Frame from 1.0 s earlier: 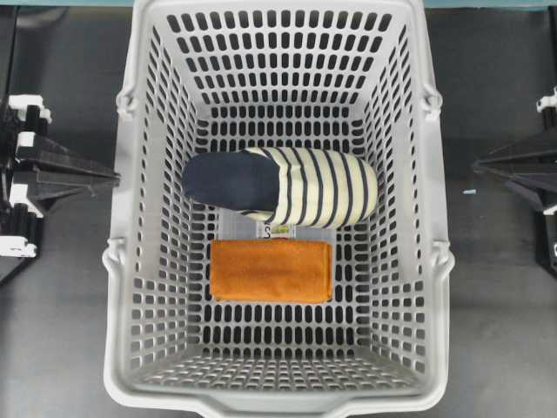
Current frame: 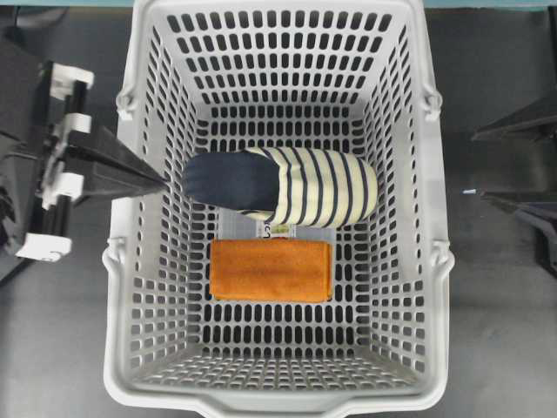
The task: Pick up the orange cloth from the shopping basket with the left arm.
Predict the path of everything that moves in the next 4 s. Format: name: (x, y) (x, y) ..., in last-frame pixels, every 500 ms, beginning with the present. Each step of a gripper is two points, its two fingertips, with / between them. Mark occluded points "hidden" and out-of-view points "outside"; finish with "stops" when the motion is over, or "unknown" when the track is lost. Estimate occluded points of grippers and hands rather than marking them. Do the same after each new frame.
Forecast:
orange cloth: (271, 271) (271, 271) (271, 271) (271, 273) (272, 268) (276, 243) (279, 218) (281, 203) (282, 200)
robot's left gripper: (170, 173)/(169, 180) (243, 181)/(240, 221) (288, 210)/(285, 284) (294, 230)/(291, 295) (284, 237)/(281, 295) (286, 251)/(285, 266) (308, 197)/(306, 217) (303, 183)/(302, 204) (306, 190)/(305, 210)
robot's right gripper: (502, 200)/(493, 120) (507, 201)/(498, 122) (507, 200)/(499, 121) (507, 202)/(499, 123) (512, 200)/(504, 122) (514, 199)/(506, 121) (525, 196)/(516, 118) (529, 196)/(520, 117) (531, 196)/(522, 118)

